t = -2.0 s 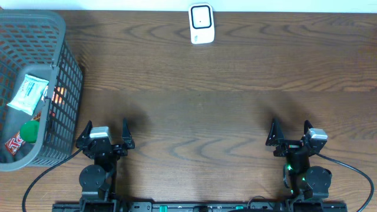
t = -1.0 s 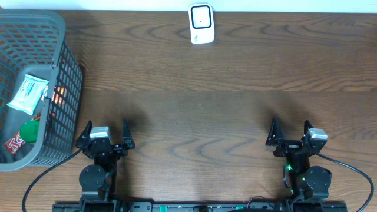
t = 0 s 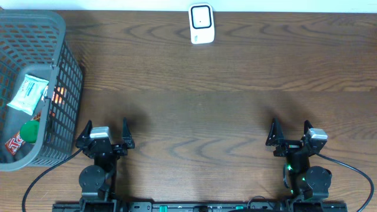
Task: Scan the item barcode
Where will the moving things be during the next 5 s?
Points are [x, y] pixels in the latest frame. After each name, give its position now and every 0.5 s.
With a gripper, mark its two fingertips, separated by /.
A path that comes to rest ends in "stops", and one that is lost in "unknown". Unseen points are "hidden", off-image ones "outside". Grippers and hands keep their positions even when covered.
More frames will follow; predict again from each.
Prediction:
white jar with green lid: [32, 131] [32, 131] [32, 131] [32, 131] [32, 131] [32, 131] [32, 131] [33, 129] [37, 127] [45, 128] [47, 134]
robot's left gripper: [92, 120]/[124, 118] [112, 117]/[142, 122] [105, 99]/[138, 103] [119, 94]/[148, 96] [52, 80]/[92, 68] outside/[8, 92] outside/[6, 111] [2, 145]/[22, 117] [21, 147]/[38, 121] [24, 150]/[42, 124] [31, 156]/[48, 131]

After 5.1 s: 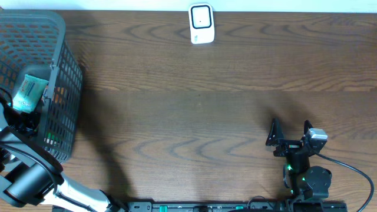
white jar with green lid: [47, 135] [50, 138] [48, 137] [70, 99] [93, 61] [106, 39] hidden hidden hidden [188, 82] [191, 81]
robot's left gripper: [32, 157]/[48, 131] [43, 164]/[59, 138] [41, 161]/[55, 137] [7, 134]/[20, 105] [28, 75]/[37, 46] [148, 49]/[170, 34] [180, 71]/[202, 64] [182, 83]/[203, 79] [180, 78]/[206, 75] [61, 37]/[96, 16] outside

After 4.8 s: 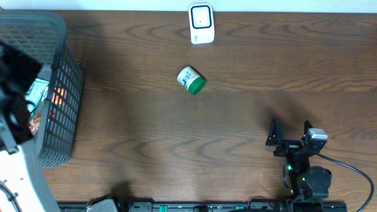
red Top chocolate bar: [28, 132] [28, 132] [28, 132] [28, 132] [28, 132] [28, 133] [27, 138] [33, 137] stops
robot's left gripper: outside/[17, 58] [1, 113]/[10, 78] [32, 123]/[35, 96] [35, 137]/[35, 113] [34, 148]/[32, 125] [35, 146]/[32, 131] [33, 141]/[33, 140] [14, 125]/[14, 124] [12, 136]/[4, 105] [37, 140]/[31, 115] [43, 137]/[39, 121]

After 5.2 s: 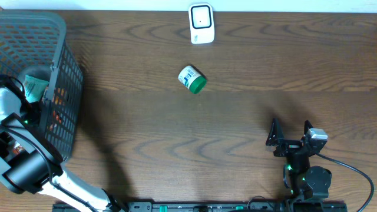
red Top chocolate bar: [35, 137] [25, 116] [29, 89] [81, 88] [134, 87] [170, 89] [173, 95] stops
robot's left gripper: [42, 130]/[42, 128] [35, 115]/[35, 114] outside [87, 40]/[87, 39] [161, 68]/[162, 67] [175, 95]/[176, 94] [170, 100]/[179, 97] [146, 71]/[175, 64] [26, 58]/[62, 35] outside/[14, 43] outside/[13, 67]

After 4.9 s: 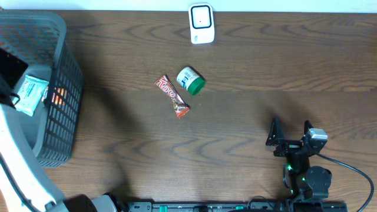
small orange tissue pack: [54, 96] [54, 96] [54, 96] [54, 96] [54, 96] [54, 96] [55, 96] [54, 100] [36, 103] [38, 75] [79, 71]
robot's left gripper: outside/[10, 64] [22, 103]/[36, 75] [41, 110]/[52, 85] [44, 110]/[54, 85] [47, 112]/[57, 87] [47, 111]/[57, 86] [51, 111]/[58, 86] [54, 108]/[59, 92] [39, 115]/[43, 101] [2, 79]/[3, 60] [129, 46]/[139, 34]

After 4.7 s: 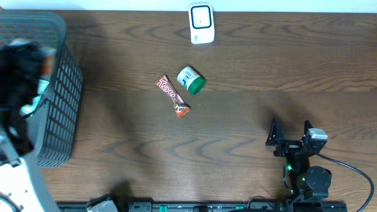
small orange tissue pack: [41, 60] [104, 79] [166, 98] [216, 112] stops
robot's left gripper: [39, 59]/[44, 42] [176, 55]/[189, 46] [219, 97]/[233, 94] [203, 108]/[228, 110] [201, 75]/[232, 81] [51, 44]/[92, 22] outside outside outside/[6, 84] [7, 122]/[17, 95] [15, 128]/[23, 102]

